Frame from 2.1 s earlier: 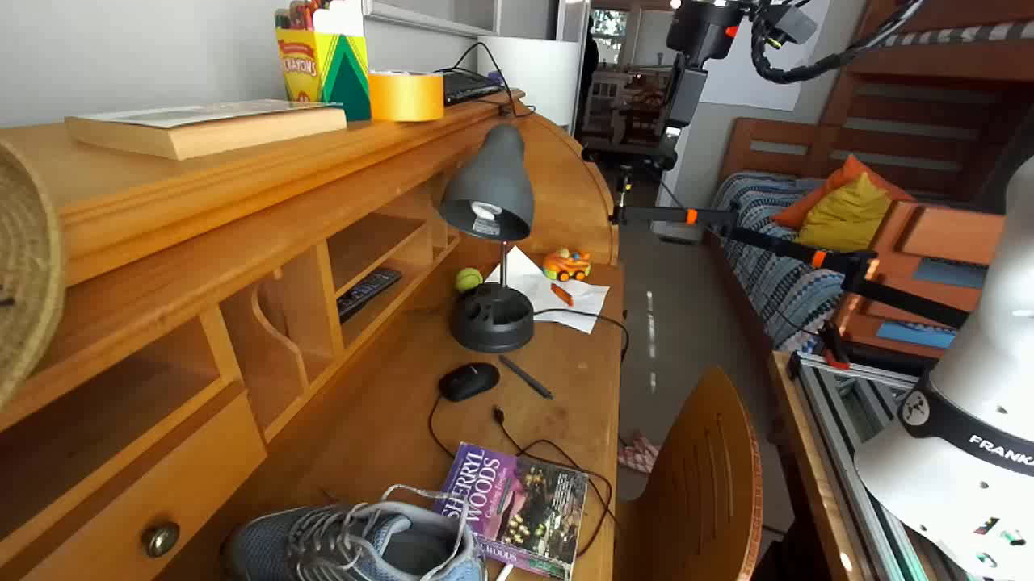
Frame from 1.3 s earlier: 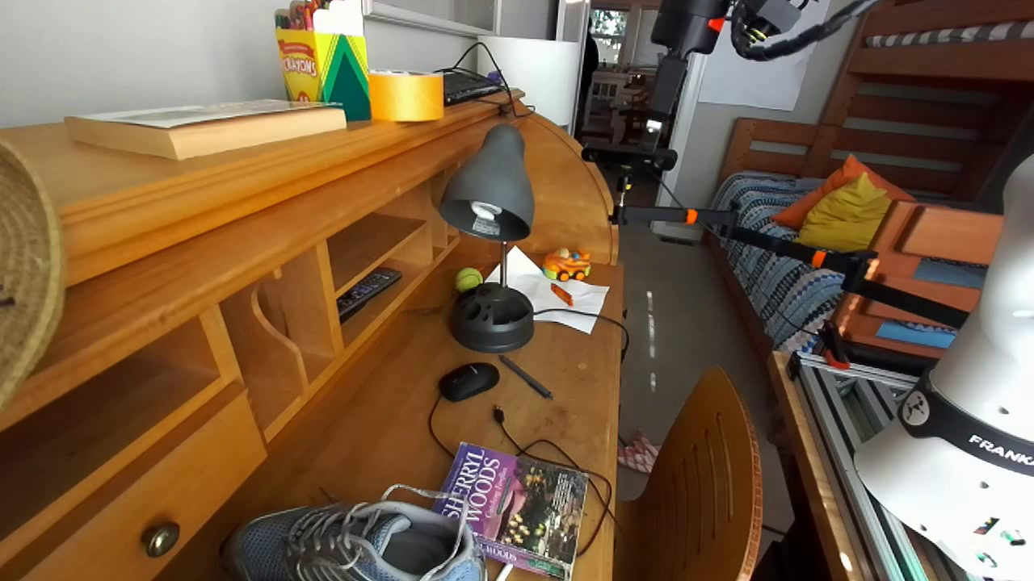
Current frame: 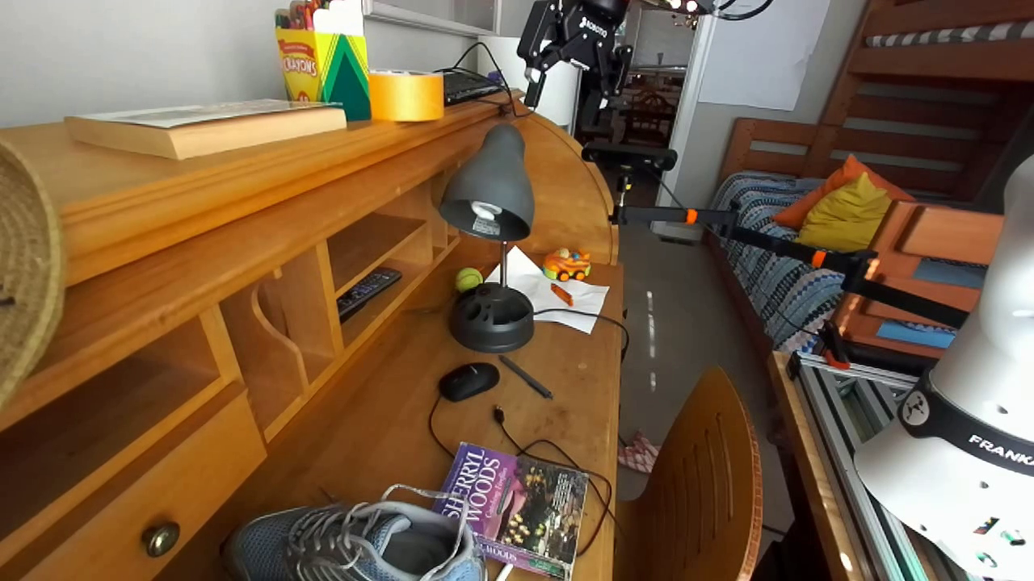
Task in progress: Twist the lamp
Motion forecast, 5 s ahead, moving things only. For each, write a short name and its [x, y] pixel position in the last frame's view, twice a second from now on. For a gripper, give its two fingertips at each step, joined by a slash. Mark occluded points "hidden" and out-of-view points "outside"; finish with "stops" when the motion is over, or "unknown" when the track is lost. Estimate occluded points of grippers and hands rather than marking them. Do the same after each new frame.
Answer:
gray desk lamp: [489, 237] [489, 237] [489, 237] [489, 237] [489, 237] [489, 237] [486, 237] [488, 237] [492, 237] [502, 237] [512, 239]
gripper: [585, 127]/[534, 110] [595, 134]/[536, 121] [593, 131]/[533, 118] [568, 128]/[505, 115] [544, 138]/[482, 126] [531, 149]/[471, 139] [522, 157]/[479, 151] [537, 144]/[479, 138] [531, 144]/[492, 140] [537, 143]/[499, 142] [550, 144]/[516, 148]

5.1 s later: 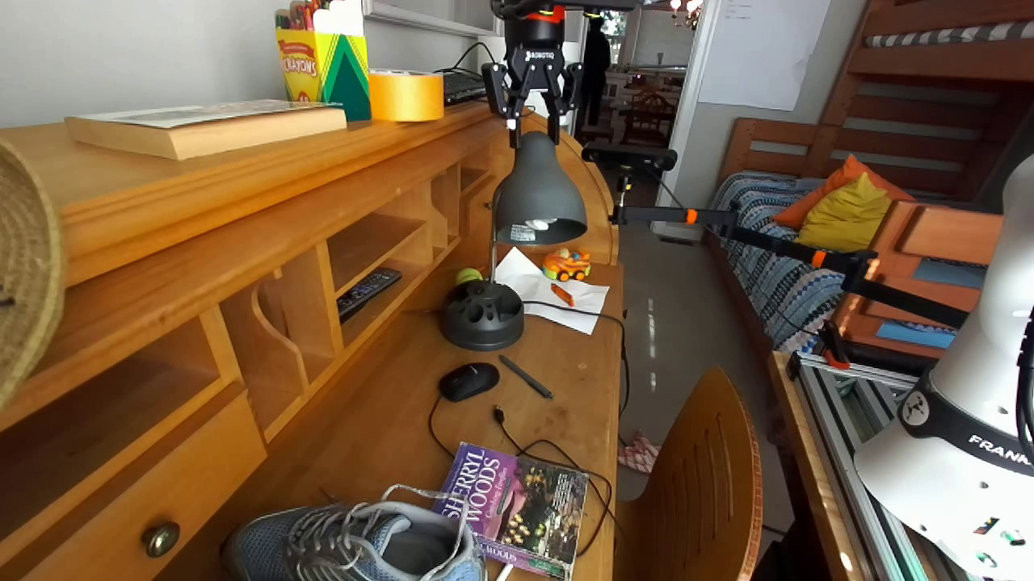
gripper: [553, 144]/[519, 149] [556, 144]/[526, 150] [548, 137]/[516, 141] [541, 122]/[505, 121] [576, 85]/[520, 82] [610, 73]/[561, 70] [617, 65]/[587, 67] [618, 81]/[584, 79] [568, 110]/[515, 98] [546, 129]/[488, 117] [548, 140]/[491, 133]

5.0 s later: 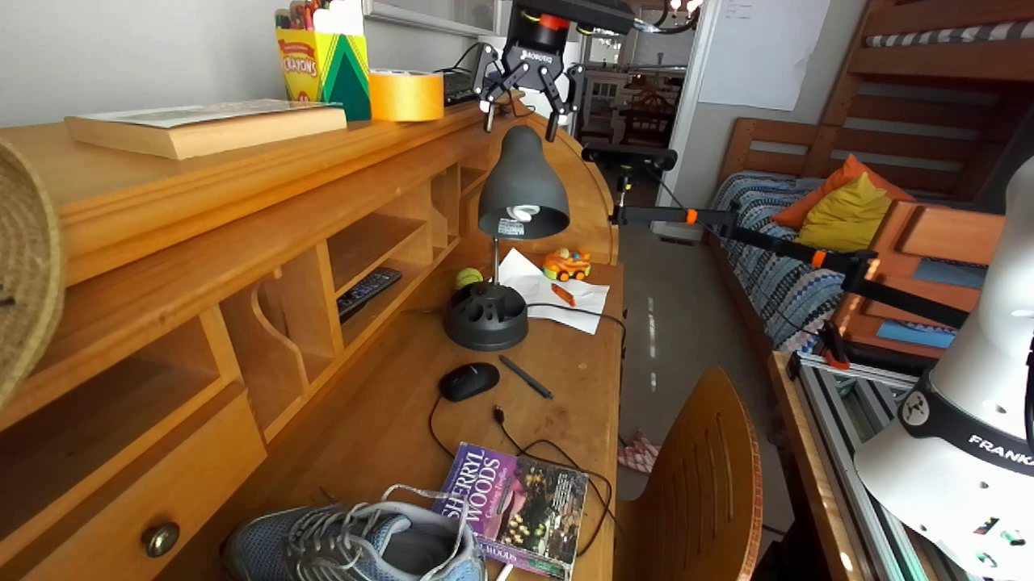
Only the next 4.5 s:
gray desk lamp: [506, 236] [507, 236] [510, 236] [532, 237] [552, 235] [559, 233] stops
gripper: [548, 140]/[491, 133] [547, 157]/[501, 153] [544, 159]/[506, 156] [563, 155]/[528, 156] [584, 146]/[558, 152] [582, 144]/[564, 151] [585, 139]/[567, 149] [586, 126]/[566, 136] [595, 107]/[563, 115] [632, 75]/[579, 79]

